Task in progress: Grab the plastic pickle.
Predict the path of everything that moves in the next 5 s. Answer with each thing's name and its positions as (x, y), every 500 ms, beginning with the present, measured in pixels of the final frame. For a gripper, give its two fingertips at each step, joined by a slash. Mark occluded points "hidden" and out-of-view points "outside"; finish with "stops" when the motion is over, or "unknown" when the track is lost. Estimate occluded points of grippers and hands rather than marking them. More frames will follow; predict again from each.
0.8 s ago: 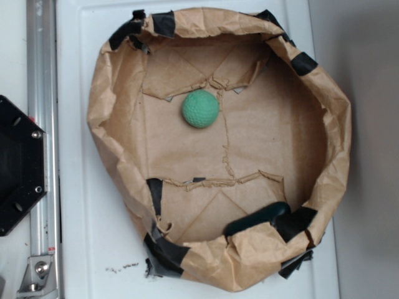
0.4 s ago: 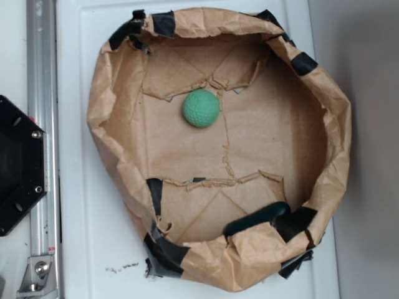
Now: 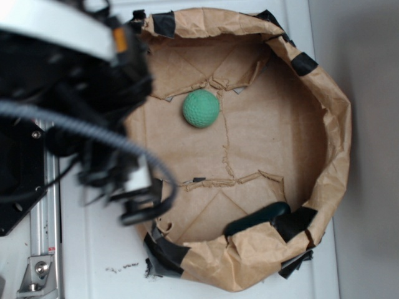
dark green plastic pickle: (257, 220) (257, 220) (258, 220) (259, 223) (264, 226) (271, 227) (274, 222) (274, 222) (274, 222) (270, 219) (256, 208)
black robot gripper: (115, 93)/(125, 134) (200, 104)/(210, 143) (232, 145)/(245, 183) (243, 174)/(255, 212) (247, 186)/(259, 221) (248, 189)/(259, 223) (241, 164)/(248, 202) (246, 152)/(244, 192) (253, 164)/(250, 204) (259, 172)/(254, 211) (265, 176)/(261, 211)

